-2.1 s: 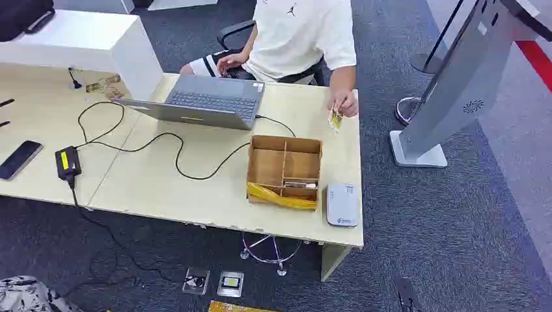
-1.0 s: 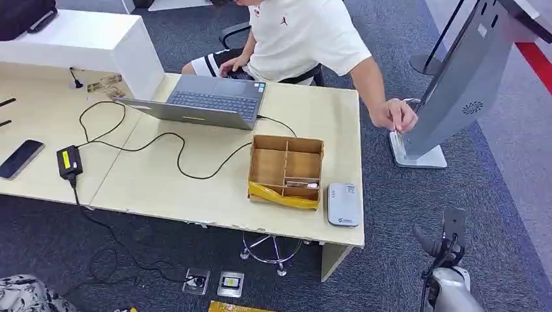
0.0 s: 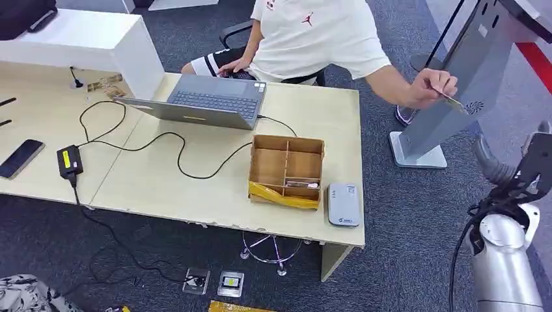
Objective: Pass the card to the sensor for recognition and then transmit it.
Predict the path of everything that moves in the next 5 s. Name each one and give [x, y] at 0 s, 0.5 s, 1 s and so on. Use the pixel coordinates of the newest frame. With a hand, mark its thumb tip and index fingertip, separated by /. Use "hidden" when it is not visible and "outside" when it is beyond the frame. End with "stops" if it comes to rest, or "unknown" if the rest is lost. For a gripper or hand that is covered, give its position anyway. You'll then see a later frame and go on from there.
yellow card: [450, 100] [448, 81] [358, 99] hidden hidden [284, 87] [280, 98] [276, 120] [284, 148] [289, 139] [290, 140]
robot hand: [480, 136]/[545, 122] [451, 112]/[535, 65] [356, 147]/[390, 74] [293, 166]/[308, 97] [275, 172]/[284, 105] [269, 167]/[275, 104] [270, 162]/[276, 105] [275, 160]/[281, 107] [284, 155]/[292, 106] [290, 143]/[294, 119] [292, 142]/[287, 132]
human hand on the right: [436, 94]/[438, 88] [434, 79]/[433, 70] [346, 91]/[343, 88] [306, 97]/[300, 99] [297, 99]/[290, 98] [287, 90]/[280, 88] [277, 91]/[271, 91] [272, 109]/[266, 111] [277, 137]/[271, 142] [280, 121]/[274, 123] [276, 74]/[267, 67]

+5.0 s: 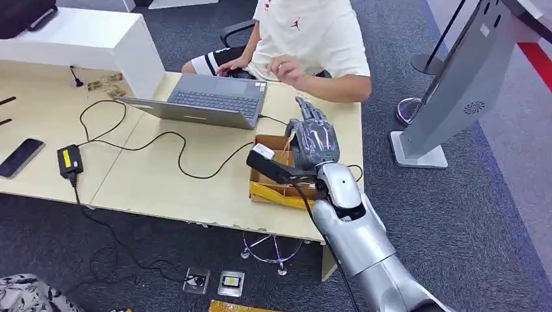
yellow card: [290, 140] [320, 150] [350, 161] [358, 175] [351, 187] [341, 195] [335, 187] [337, 129] [317, 70] [267, 71] hidden
robot hand: [292, 142]/[287, 132] [323, 154]/[317, 144] [353, 165]/[347, 156] [360, 178]/[354, 170] [354, 191]/[348, 183] [342, 199]/[336, 192] [338, 190]/[332, 182] [340, 131]/[335, 121] [321, 71]/[311, 61] [272, 68]/[265, 58] [264, 79]/[262, 59]
human hand on the right: [276, 74]/[267, 67] [261, 74]/[254, 72] [246, 74]/[242, 76] [243, 73]/[239, 76] [243, 72]/[240, 76] [242, 72]/[239, 76] [243, 72]/[239, 76] [243, 71]/[239, 75] [260, 60]/[261, 56] [286, 64]/[284, 67] [298, 74]/[293, 84]

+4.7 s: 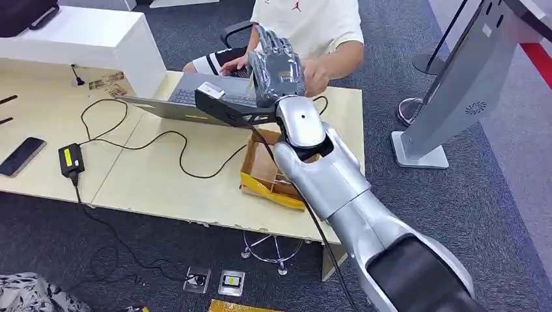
yellow card: [251, 81] hidden hidden hidden [294, 102] [295, 101] [295, 102] [294, 102] [294, 101] [295, 102] [295, 112]
robot hand: [255, 76]/[249, 65] [271, 80]/[270, 55] [286, 85]/[290, 45] [300, 98]/[315, 47] [301, 138]/[323, 81] [276, 186]/[282, 127] [254, 197]/[247, 143] [265, 188]/[262, 138] [279, 183]/[280, 138] [281, 181]/[282, 148] [285, 181]/[286, 158]
human hand on the right: [296, 72]/[291, 83] [299, 75]/[294, 84] [302, 79]/[297, 85] [300, 88]/[295, 96] [296, 97]/[290, 109] [297, 96]/[291, 109] [298, 96]/[291, 110] [298, 96]/[291, 109] [298, 96]/[291, 109] [298, 96]/[291, 110] [298, 104]/[298, 114]

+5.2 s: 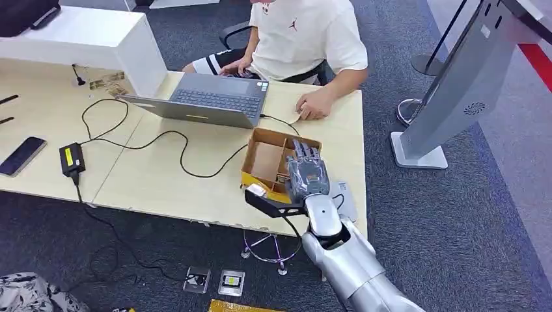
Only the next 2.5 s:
robot hand: [287, 183]/[288, 161] [289, 184]/[289, 166] [290, 182]/[290, 164] [299, 163]/[300, 147] [325, 83]/[328, 73] [306, 42]/[306, 34]
human hand on the right: [298, 109]/[303, 116] [292, 113]/[304, 122] [299, 111]/[306, 121] [306, 100]/[307, 111] [306, 59]/[300, 76] [290, 56]/[281, 77]

